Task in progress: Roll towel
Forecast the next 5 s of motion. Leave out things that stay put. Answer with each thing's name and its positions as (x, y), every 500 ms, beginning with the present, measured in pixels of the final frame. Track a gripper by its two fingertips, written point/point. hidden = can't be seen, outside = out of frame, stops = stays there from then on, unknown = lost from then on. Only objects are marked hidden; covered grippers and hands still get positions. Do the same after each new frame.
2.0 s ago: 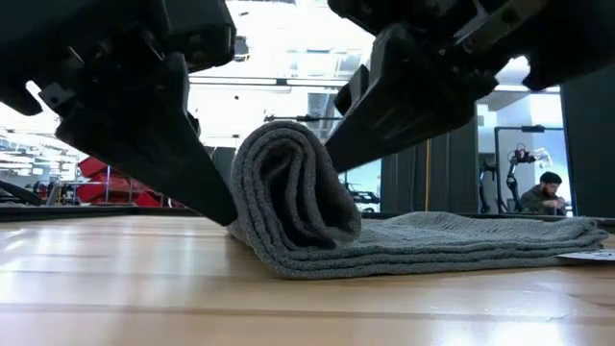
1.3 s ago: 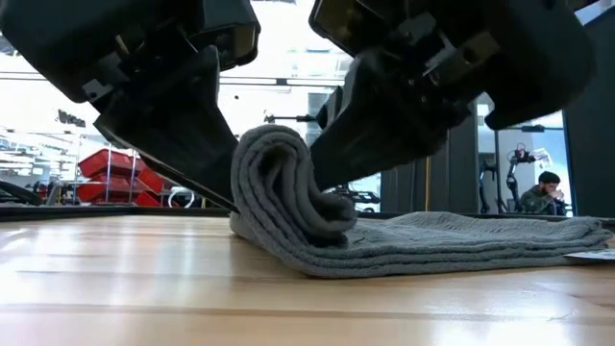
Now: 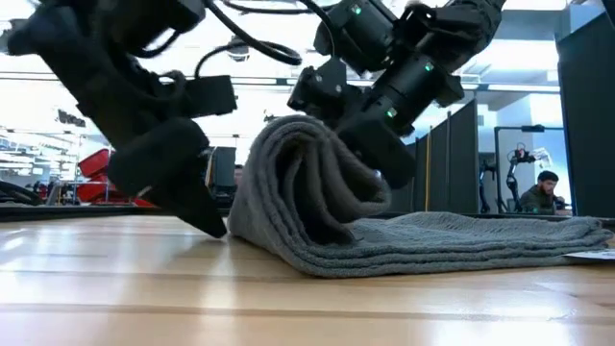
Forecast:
gray towel: (379, 220) (372, 221) (363, 222) (360, 223) (359, 225) (358, 226) (357, 226) stops
left gripper: (219, 235)/(224, 232) (229, 232)/(234, 228) (226, 233)/(231, 229) (218, 229)/(224, 225) (213, 219)/(219, 215) (214, 211)/(221, 208) (213, 206)/(220, 204) (209, 205)/(216, 203) stops
right gripper: (309, 205)/(303, 199) (306, 194)/(298, 188) (301, 198)/(293, 193) (293, 209)/(286, 204) (290, 191)/(282, 187) (288, 198)/(279, 194) (289, 201)/(278, 196) (292, 197)/(282, 192) (294, 197)/(284, 192) (294, 205)/(282, 199) (292, 210)/(280, 204)

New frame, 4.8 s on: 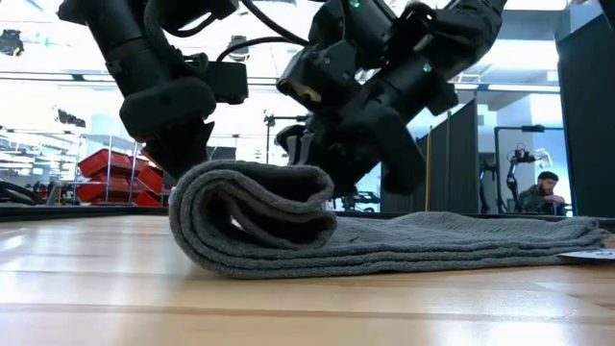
gray towel: (355, 230) (352, 229) (351, 229) (359, 227) (375, 225) (375, 223) (336, 222) (307, 220) (307, 220) (289, 223) (271, 226)
left gripper: (201, 207)/(209, 205) (216, 205)/(224, 203) (223, 204)/(230, 202) (200, 202)/(208, 200) (208, 199)/(213, 196) (272, 197)/(277, 194) (256, 212)/(263, 210) (287, 154)/(293, 150) (301, 194)/(306, 191) (237, 199)/(246, 197) (174, 205)/(187, 202)
right gripper: (294, 210)/(282, 204) (290, 211)/(279, 205) (314, 217)/(304, 212) (425, 238)/(416, 235) (433, 234)/(423, 231) (510, 197)/(502, 193) (459, 227)/(451, 224) (387, 162)/(381, 158) (281, 159)/(276, 152) (340, 188)/(333, 182) (400, 218)/(390, 212)

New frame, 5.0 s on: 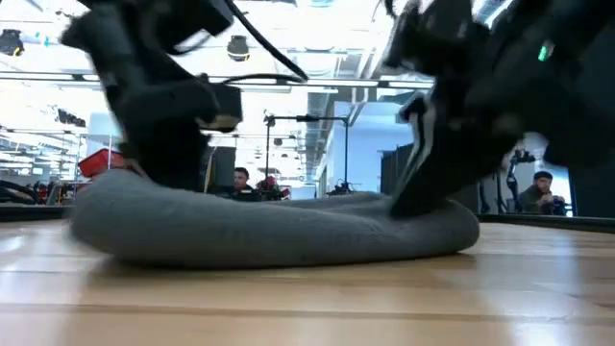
gray towel: (271, 226) (229, 239) (223, 244) (230, 247) (227, 254) (197, 259) (188, 252) (231, 252) stops
left gripper: (174, 205)/(187, 202) (185, 208)/(194, 205) (216, 216)/(225, 214) (193, 220)/(203, 217) (159, 213)/(168, 210) (111, 217)/(123, 214) (67, 205)/(79, 200) (175, 159)/(182, 151) (298, 165)/(306, 153) (354, 197)/(364, 185) (359, 225)/(372, 217)
right gripper: (400, 218)/(390, 212) (393, 102)/(385, 94) (341, 232)/(333, 225) (382, 217)/(373, 207) (408, 212)/(396, 200) (376, 243)/(362, 233) (401, 217)/(391, 208) (440, 159)/(432, 151) (518, 223)/(505, 213) (514, 260)/(499, 249) (475, 253)/(460, 241)

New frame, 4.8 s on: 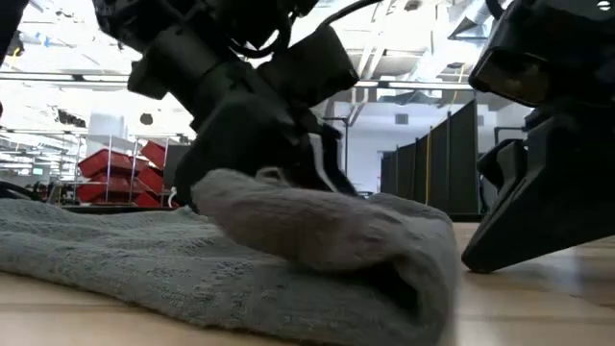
left gripper: (360, 226)/(373, 217) (358, 223)/(372, 216) (355, 220)/(370, 214) (351, 216)/(364, 211) (344, 224)/(359, 219) (343, 226)/(360, 221) (344, 227)/(362, 221) (344, 227)/(362, 221) (350, 227)/(367, 221) (354, 224)/(369, 218) (352, 188)/(363, 182)
right gripper: (480, 272)/(463, 259) (468, 224)/(454, 214) (460, 200)/(446, 190) (453, 249)/(436, 235) (412, 212)/(399, 199) (416, 223)/(400, 210) (423, 241)/(405, 227) (403, 223)/(387, 208) (413, 228)/(395, 214) (418, 220)/(401, 207) (444, 215)/(426, 203)

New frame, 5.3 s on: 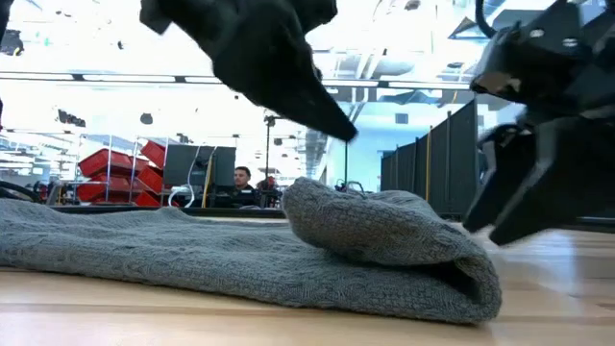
gray towel: (247, 252) (247, 252) (245, 250) (230, 239) (211, 234) (200, 232) (200, 232) (204, 233) (252, 235) (269, 235) (365, 237)
left gripper: (348, 140)/(356, 134) (332, 198)/(344, 188) (322, 255)/(340, 241) (314, 245)/(332, 232) (300, 220)/(315, 208) (289, 218)/(303, 208) (284, 224)/(298, 215) (293, 226)/(307, 217) (348, 241)/(360, 233) (365, 239)/(377, 229) (438, 239)/(455, 230)
right gripper: (497, 241)/(468, 228) (469, 268)/(441, 239) (441, 247)/(420, 222) (398, 188)/(386, 174) (379, 190)/(367, 176) (357, 183)/(347, 172) (352, 188)/(341, 176) (357, 197)/(345, 184) (414, 200)/(398, 188) (519, 255)/(491, 235) (514, 256)/(485, 236)

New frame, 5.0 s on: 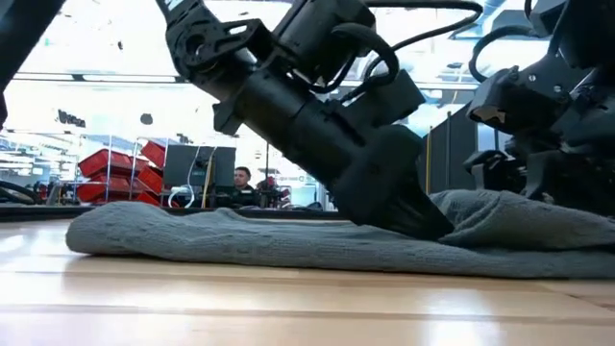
gray towel: (365, 237) (355, 234) (344, 231) (373, 224) (385, 227) (386, 233) (373, 229) (359, 226) (338, 224) (322, 222) (313, 218)
left gripper: (438, 239)/(455, 230) (424, 239)/(439, 231) (410, 239)/(423, 233) (449, 239)/(461, 233) (443, 239)/(454, 233) (440, 239)/(450, 233) (431, 235)/(440, 228) (421, 231)/(430, 224) (371, 228)/(379, 224) (311, 235)/(324, 232) (321, 235)/(334, 232)
right gripper: (514, 256)/(485, 236) (503, 238)/(473, 222) (492, 221)/(461, 208) (492, 197)/(457, 190) (505, 207)/(472, 196) (527, 248)/(495, 232) (509, 231)/(478, 217) (491, 215)/(460, 203) (468, 202)/(437, 190) (445, 198)/(419, 187) (436, 185)/(411, 176)

